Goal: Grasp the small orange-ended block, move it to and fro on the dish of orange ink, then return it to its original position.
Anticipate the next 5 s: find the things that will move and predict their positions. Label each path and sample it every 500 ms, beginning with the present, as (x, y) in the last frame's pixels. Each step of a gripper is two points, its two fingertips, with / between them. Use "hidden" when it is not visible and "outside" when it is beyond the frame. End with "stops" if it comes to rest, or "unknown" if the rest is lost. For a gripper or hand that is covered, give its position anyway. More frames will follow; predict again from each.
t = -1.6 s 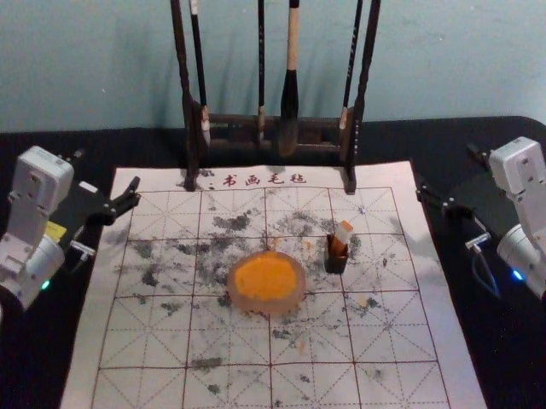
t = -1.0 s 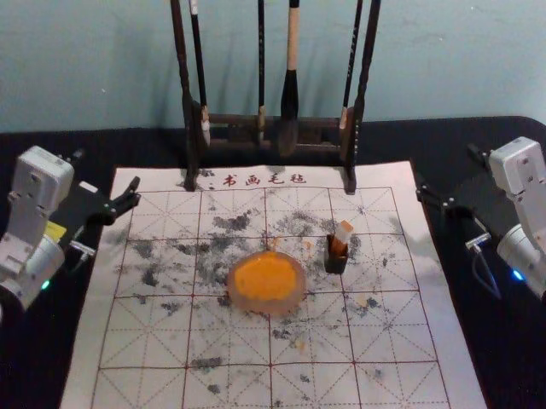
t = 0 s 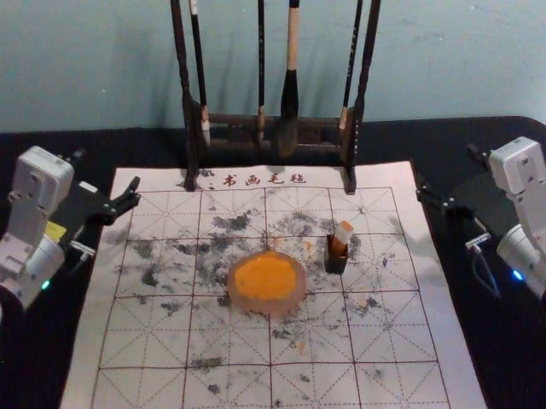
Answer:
small orange-ended block: (340, 239) (340, 239) (340, 239) (340, 239) (340, 239) (340, 239) (341, 238) (341, 237) (339, 237) (338, 221) (317, 207)
robot's right gripper: (419, 174)/(469, 146) (409, 191)/(457, 163) (356, 264)/(395, 230) (329, 244)/(367, 214) (320, 237)/(358, 209) (318, 241)/(356, 212) (321, 237)/(351, 214) (331, 230)/(343, 221) (336, 228)/(341, 224) (337, 207)/(342, 203) (310, 190)/(315, 185)

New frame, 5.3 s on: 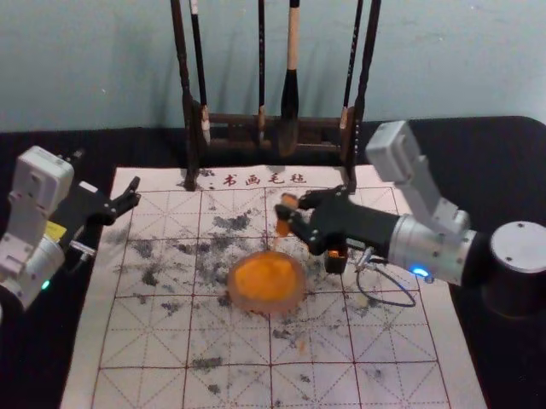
small orange-ended block: (285, 216) (275, 234) (265, 252) (267, 253) (277, 255) (265, 260) (253, 265) (265, 250) (260, 255) (256, 261) (254, 266)
robot's right gripper: (278, 205)/(282, 199) (262, 230)/(265, 224) (257, 241)/(260, 235) (259, 242)/(262, 236) (270, 243)/(273, 237) (261, 256)/(264, 250) (244, 253)/(247, 247) (257, 238)/(261, 232) (274, 248)/(277, 242) (254, 263)/(257, 257) (244, 250)/(247, 244)

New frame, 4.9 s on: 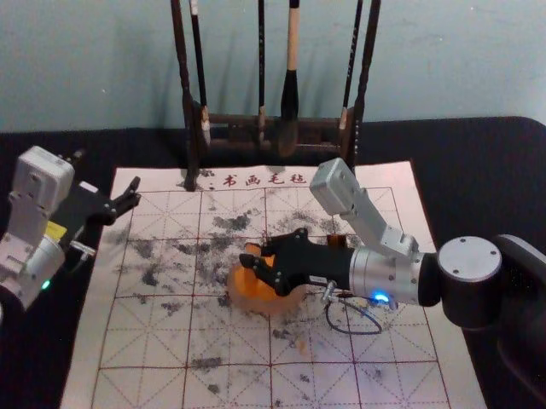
small orange-ended block: (252, 266) (263, 266) (274, 266) (266, 267) (259, 262) (269, 248) (270, 235) (282, 201) (316, 185) (336, 210) (348, 228)
robot's right gripper: (243, 254)/(246, 248) (261, 237)/(264, 232) (274, 248)/(278, 242) (256, 262)/(259, 256) (246, 247)/(250, 241) (263, 236)/(267, 231) (261, 232)/(264, 227) (274, 179)/(279, 173) (311, 172)/(316, 166) (340, 202)/(345, 197) (343, 216)/(348, 211)

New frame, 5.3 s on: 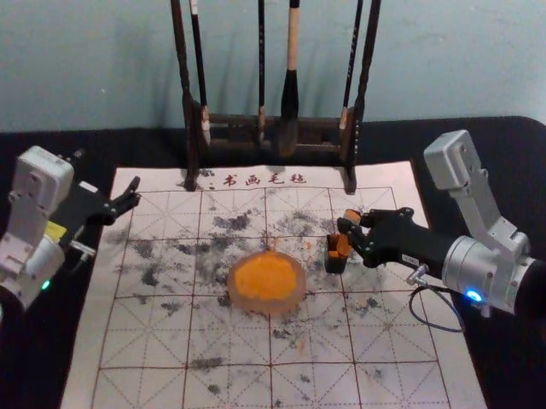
small orange-ended block: (347, 232) (345, 234) (340, 239) (338, 244) (338, 243) (337, 244) (336, 246) (338, 247) (343, 248) stops
robot's right gripper: (342, 219)/(347, 214) (339, 220)/(344, 215) (334, 227)/(338, 222) (332, 235)/(336, 231) (332, 232)/(337, 228) (331, 237)/(335, 232) (331, 237)/(335, 232) (324, 241)/(338, 227) (315, 249)/(346, 219) (314, 251)/(349, 216) (363, 177)/(413, 149)

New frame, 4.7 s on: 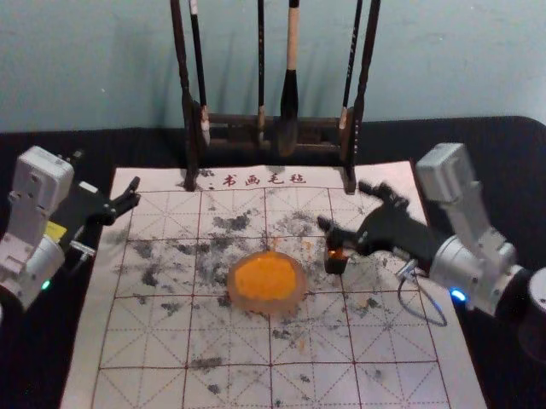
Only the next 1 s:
robot's right gripper: (320, 216)/(360, 181) (384, 188)/(435, 167) (384, 202)/(434, 182)

